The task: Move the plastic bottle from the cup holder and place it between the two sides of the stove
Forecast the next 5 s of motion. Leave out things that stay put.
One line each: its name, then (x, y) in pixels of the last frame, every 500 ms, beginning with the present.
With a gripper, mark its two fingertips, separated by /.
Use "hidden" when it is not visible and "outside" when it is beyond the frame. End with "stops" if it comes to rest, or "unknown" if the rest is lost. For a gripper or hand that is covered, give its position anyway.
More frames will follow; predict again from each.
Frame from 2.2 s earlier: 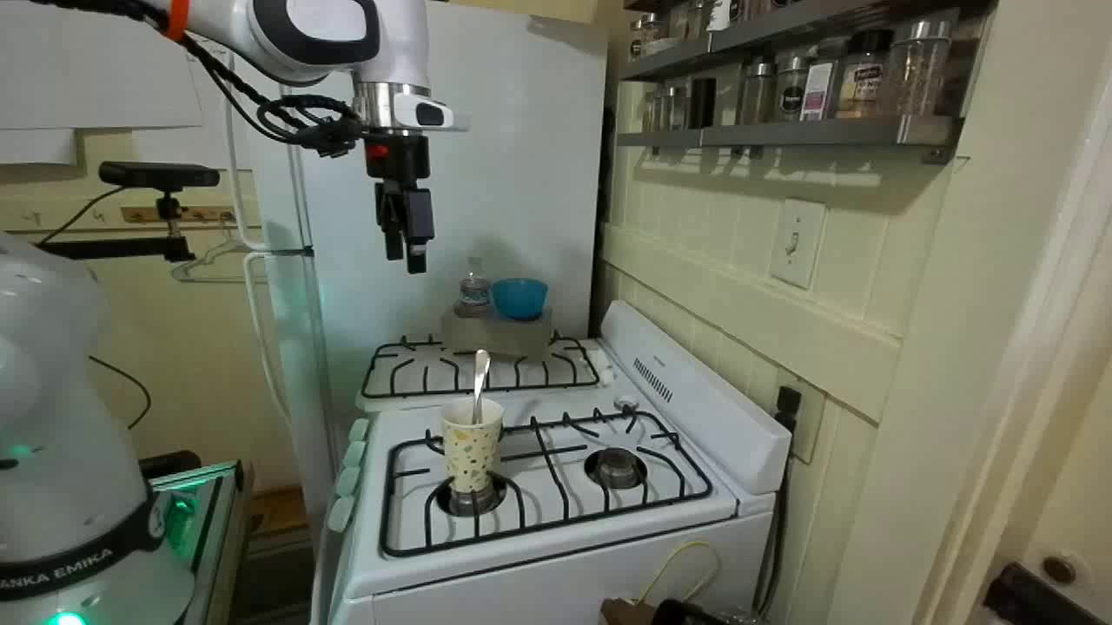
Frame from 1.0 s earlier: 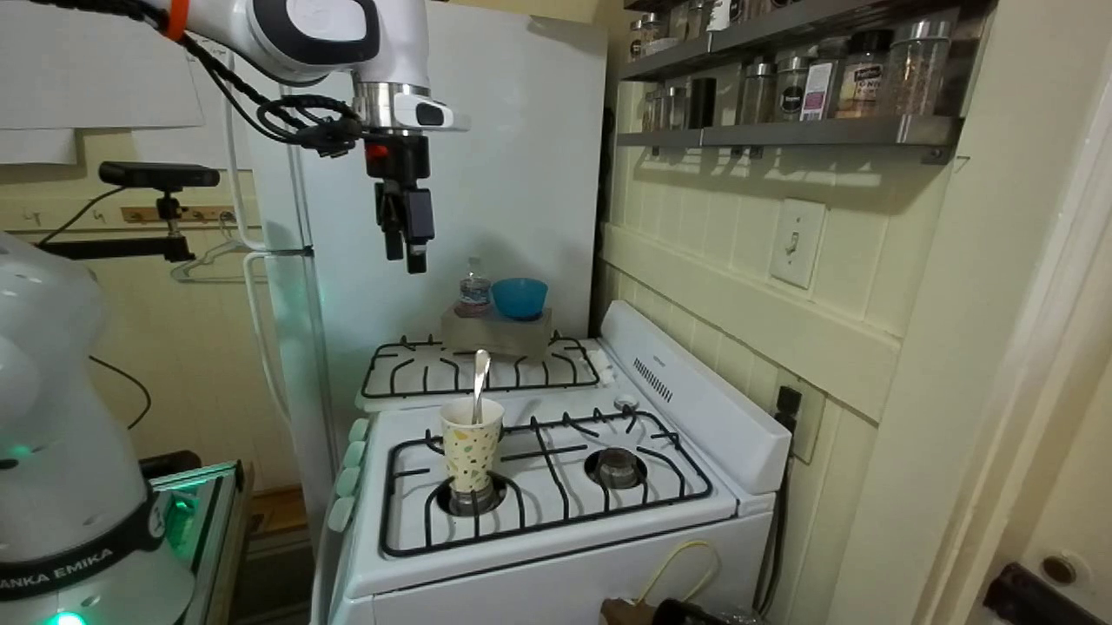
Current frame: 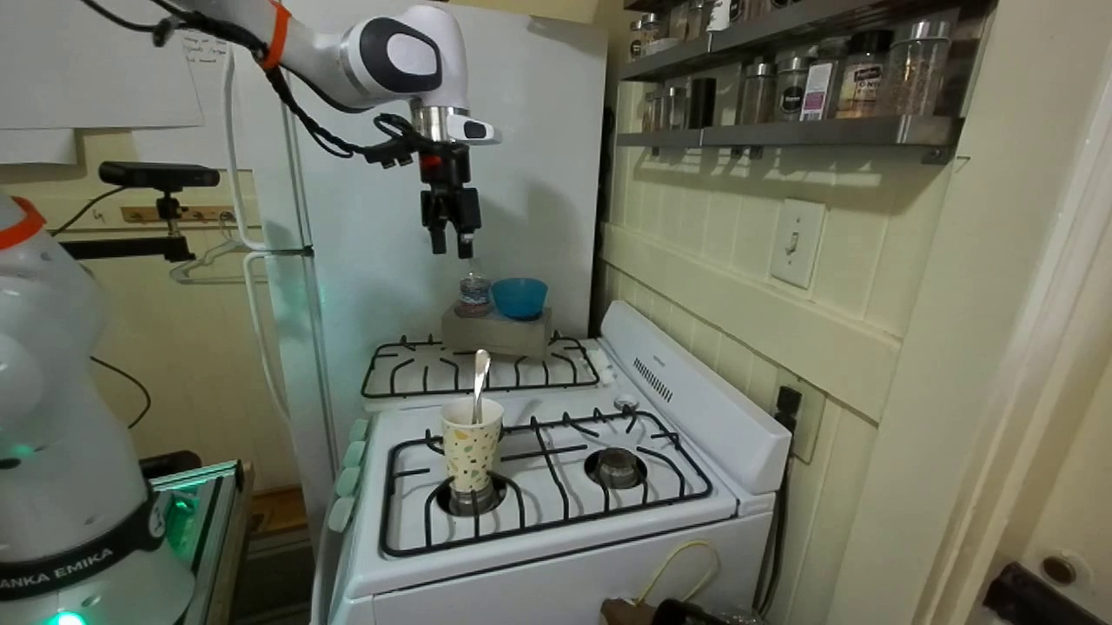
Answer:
clear plastic water bottle: (476, 300) (476, 300) (476, 300) (476, 300) (476, 300) (476, 300) (474, 297) (475, 288) (480, 278) (482, 270) (468, 261)
gripper: (467, 259)/(442, 256) (474, 246)/(449, 246) (490, 243)/(468, 233) (488, 260)/(466, 250) (489, 262)/(465, 255) (484, 261)/(469, 258) (479, 259)/(471, 258) (481, 248)/(472, 247) (485, 238)/(476, 237) (488, 228)/(479, 227) (488, 216)/(478, 215)

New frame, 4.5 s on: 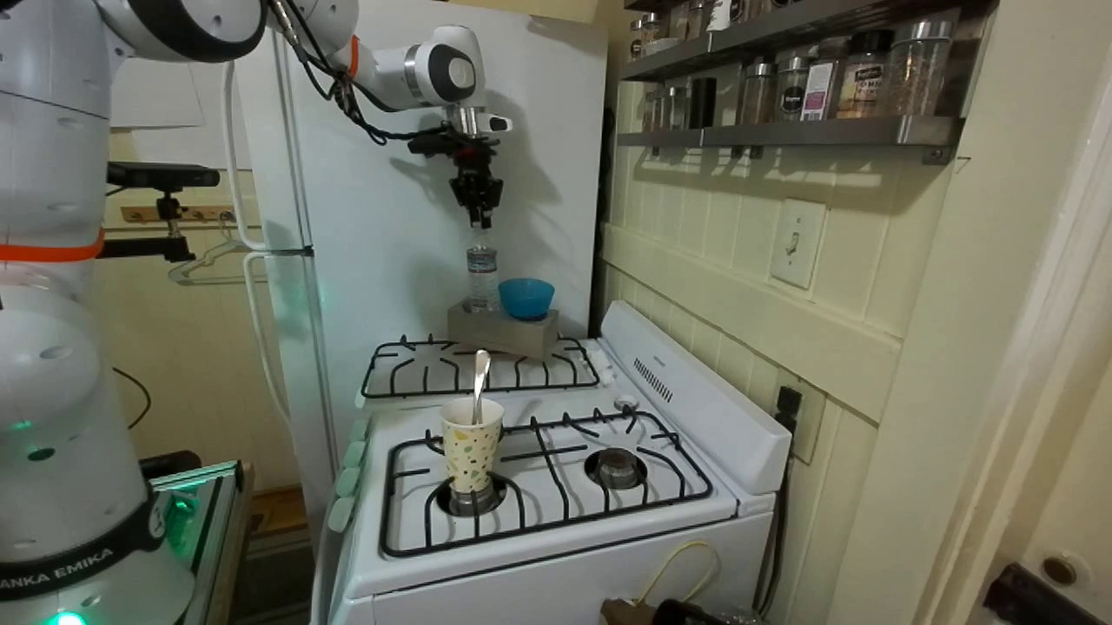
clear plastic water bottle: (483, 271) (469, 261) (455, 252) (425, 260) (443, 275) (484, 295) (525, 314) (552, 322) (575, 331) (577, 347) (576, 356)
gripper: (488, 229)/(479, 228) (488, 217)/(479, 216) (460, 209)/(450, 209) (426, 200)/(420, 201) (432, 224)/(432, 222) (509, 244)/(506, 241) (528, 257)/(524, 254) (545, 271)/(537, 270) (578, 280)/(568, 278) (581, 299)/(571, 295) (583, 310)/(573, 306)

